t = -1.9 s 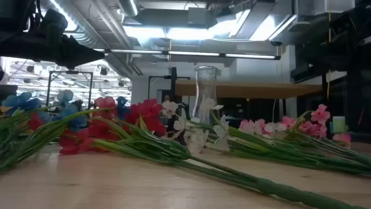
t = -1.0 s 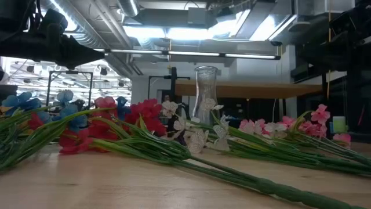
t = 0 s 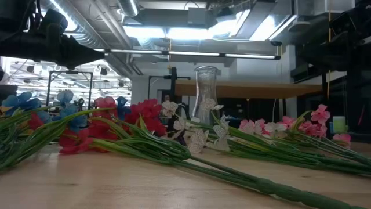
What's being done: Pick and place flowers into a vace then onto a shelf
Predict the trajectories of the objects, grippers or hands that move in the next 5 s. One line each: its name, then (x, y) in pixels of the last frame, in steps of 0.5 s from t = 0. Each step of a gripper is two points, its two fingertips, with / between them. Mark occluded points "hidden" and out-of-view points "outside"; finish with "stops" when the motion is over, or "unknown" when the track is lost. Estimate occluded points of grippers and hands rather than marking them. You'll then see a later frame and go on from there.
robot's right gripper: (297, 57)/(296, 57) (297, 57)/(296, 57) (297, 57)/(296, 57) (297, 57)/(296, 57) (297, 57)/(296, 57) (297, 57)/(296, 57) (297, 57)/(296, 57) (297, 56)/(296, 57) (294, 55)/(293, 55) (292, 57)/(292, 57) (283, 42)/(283, 42)

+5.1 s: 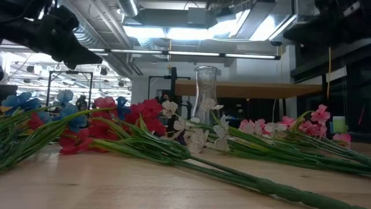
robot's left gripper: (102, 62)/(102, 62) (121, 67)/(121, 67) (116, 79)/(116, 79) (108, 82)/(108, 82) (106, 83)/(106, 83) (106, 82)/(106, 83) (102, 97)/(103, 99) (95, 112)/(95, 113) (86, 123)/(82, 126) (86, 132)/(82, 136) (89, 135)/(84, 136)
robot's right gripper: (281, 38)/(281, 38) (274, 32)/(273, 33) (267, 41)/(267, 42) (264, 49)/(263, 50) stops

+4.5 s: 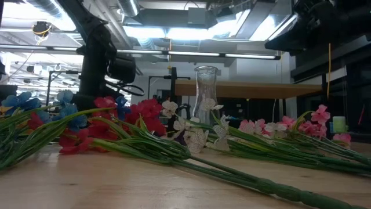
red artificial flower bunch: (123, 123) (123, 123) (123, 123) (123, 122) (123, 100) (136, 53) (144, 30) (148, 21) (153, 12) (170, 7) (191, 2)
robot's left gripper: (87, 133)/(82, 136) (89, 135)/(84, 136) (88, 135)/(87, 135) (86, 133)/(86, 133) (92, 108)/(92, 108) (123, 70)/(123, 70) (136, 61)/(136, 60) (149, 37)/(149, 37) (157, 26)/(157, 25) (171, 10)/(171, 10) outside

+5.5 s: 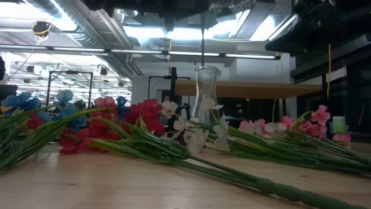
red artificial flower bunch: (203, 3) (213, 7) (216, 15) (208, 22) (206, 29) (202, 36) (209, 43) (206, 39) (209, 42) (208, 42) (212, 44)
robot's left gripper: (208, 7)/(208, 6) (217, 18)/(217, 17) (220, 31)/(220, 30) (213, 37)/(213, 37) (211, 45)/(211, 44) (205, 64)/(206, 62) (202, 68)/(204, 65) (198, 63)/(199, 60) (198, 60)/(199, 58) (177, 46)/(175, 42) (151, 45)/(148, 40)
robot's right gripper: (264, 50)/(263, 51) (266, 59)/(265, 60) stops

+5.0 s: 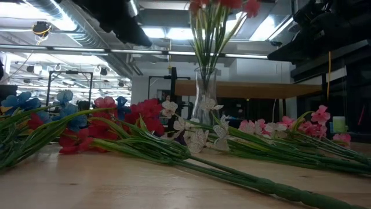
robot's left gripper: (151, 45)/(148, 40) (149, 62)/(145, 59) (140, 66)/(136, 64) (140, 63)/(139, 63) (142, 59)/(141, 59) stops
robot's right gripper: (266, 60)/(266, 60) (267, 61)/(266, 62) (267, 61)/(266, 62) (269, 64)/(269, 64) (278, 64)/(278, 64) (291, 52)/(291, 52) (312, 56)/(312, 56) (322, 64)/(322, 64) (319, 60)/(320, 62) (316, 76)/(332, 86) (309, 103)/(330, 111)

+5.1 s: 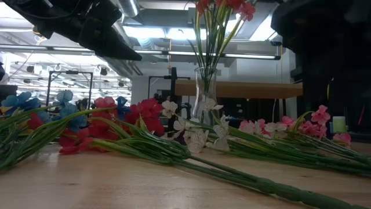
pink artificial flower bunch: (313, 134) (313, 134) (313, 134) (313, 135) (313, 136) (313, 138) (303, 136) (294, 131) (290, 111) (292, 93) (294, 75)
robot's right gripper: (309, 107)/(331, 115) (298, 125)/(325, 132) (297, 131)/(326, 138) (297, 142)/(327, 149) (296, 153)/(327, 158) (307, 153)/(326, 155) (318, 154)/(320, 155) (313, 150)/(314, 150) (312, 117)/(312, 117) (313, 97)/(313, 97) (309, 73)/(310, 73)

